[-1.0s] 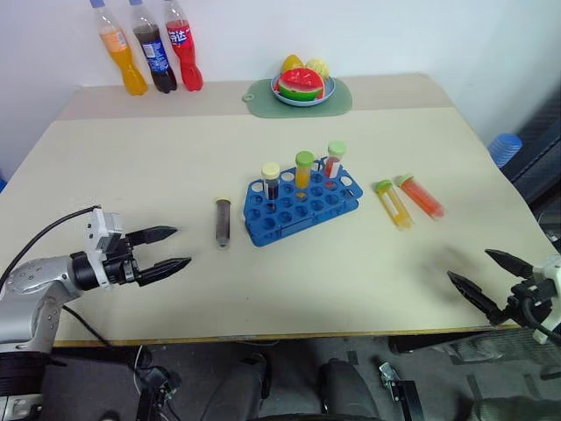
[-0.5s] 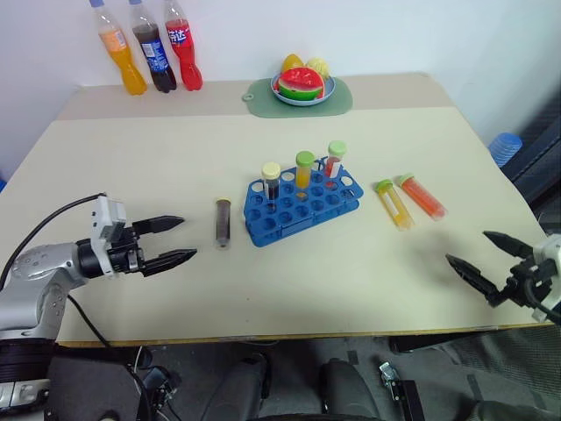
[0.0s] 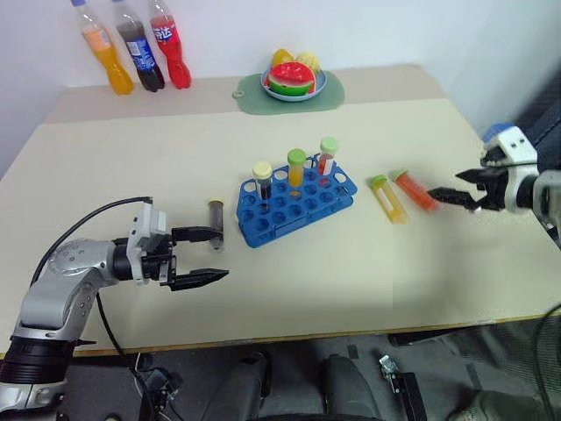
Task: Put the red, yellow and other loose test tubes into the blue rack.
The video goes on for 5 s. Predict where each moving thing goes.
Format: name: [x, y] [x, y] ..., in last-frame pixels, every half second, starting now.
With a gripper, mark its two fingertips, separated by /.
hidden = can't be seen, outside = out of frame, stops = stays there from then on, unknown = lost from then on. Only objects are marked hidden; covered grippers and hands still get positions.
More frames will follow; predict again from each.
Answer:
red test tube with pale green cap: [415, 190] [416, 191] [435, 174] [379, 157] [344, 156] [336, 162] [339, 168] [343, 184] [344, 183] stops
yellow test tube with green cap: [388, 199] [384, 200] [373, 204] [368, 204] [366, 205] hidden hidden hidden [367, 206] [373, 205] [384, 204]
left gripper: [223, 232]/[230, 272] [214, 258]/[226, 299] [207, 250]/[222, 288] [221, 234]/[235, 268] [224, 226]/[239, 259] [221, 231]/[236, 264] [219, 228]/[235, 261] [226, 232]/[241, 267] [238, 238]/[248, 277] [244, 240]/[252, 282] [244, 246]/[253, 286]
right gripper: [427, 192]/[455, 175] [390, 195]/[415, 180] [419, 177]/[434, 162] [366, 155]/[386, 147] [333, 150]/[353, 147] [325, 156]/[344, 154] [329, 162]/[348, 160] [329, 190]/[359, 171] [359, 208]/[380, 191] [362, 203]/[377, 196] [372, 207]/[384, 194]

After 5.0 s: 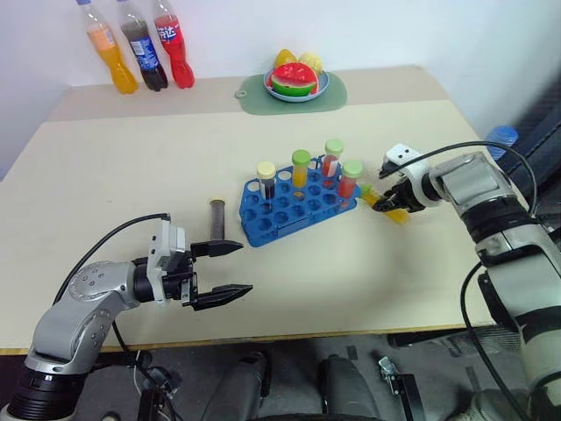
red test tube with pale green cap: [348, 184] [342, 182] [347, 184] [341, 182] [336, 181] [345, 182] [350, 182] [352, 182] [360, 185] [351, 183] [351, 183]
yellow test tube with green cap: [384, 204] [397, 247] [309, 160] [307, 178] [305, 194] [313, 194] [318, 194] [319, 194] [326, 195] [318, 194] [318, 194]
dark test tube with cream cap: [217, 223] [213, 224] [219, 223] [214, 224] [211, 225] [218, 223] [222, 221] [222, 220] [260, 196] [288, 188] [295, 189]
left gripper: [244, 246]/[253, 286] [244, 239]/[254, 278] [240, 240]/[252, 275] [235, 235]/[249, 268] [230, 231]/[246, 261] [227, 210]/[228, 223] [238, 208]/[213, 216] [232, 208]/[216, 215] [267, 186]/[268, 191] [295, 178]/[301, 184] [300, 181]/[308, 190]
right gripper: [372, 207]/[384, 194] [386, 256]/[389, 237] [295, 156]/[317, 148] [291, 184]/[316, 169] [286, 210]/[315, 185] [328, 259]/[345, 223] [350, 274]/[365, 235] [352, 274]/[373, 238] [349, 266]/[373, 233] [351, 263]/[380, 232] [352, 261]/[381, 232]

